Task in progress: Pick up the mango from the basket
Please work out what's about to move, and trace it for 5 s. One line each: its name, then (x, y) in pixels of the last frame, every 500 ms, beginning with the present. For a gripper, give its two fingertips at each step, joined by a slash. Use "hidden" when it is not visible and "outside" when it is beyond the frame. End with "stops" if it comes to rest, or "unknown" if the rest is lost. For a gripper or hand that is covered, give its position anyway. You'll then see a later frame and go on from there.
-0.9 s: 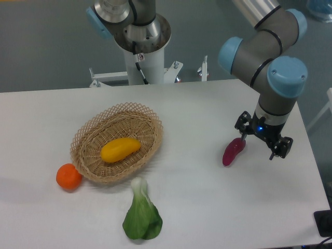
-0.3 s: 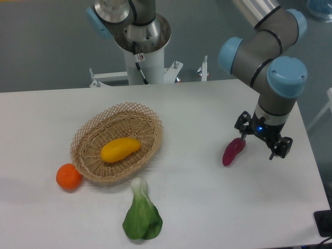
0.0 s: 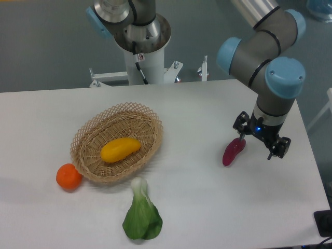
yellow mango: (120, 149) (120, 149) (120, 149) (120, 149) (120, 149) (120, 149) (122, 148) (123, 146) (143, 146) (172, 146) (203, 142)
gripper: (271, 156)/(244, 139) (247, 153)/(223, 135) (198, 159)/(176, 140) (140, 160)/(123, 139) (127, 158)/(110, 138) (122, 158)/(105, 139) (118, 162)/(106, 148) (115, 156)/(111, 151) (134, 154)/(128, 149) (169, 158)/(162, 154) (203, 153)/(196, 149)

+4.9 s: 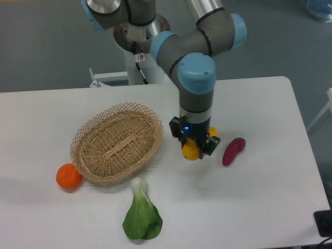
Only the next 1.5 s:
yellow mango: (200, 143) (216, 140) (223, 138) (229, 137)
gripper: (199, 155)/(190, 150) (212, 150)/(208, 148) (222, 148)/(217, 145) (226, 148)/(220, 145)

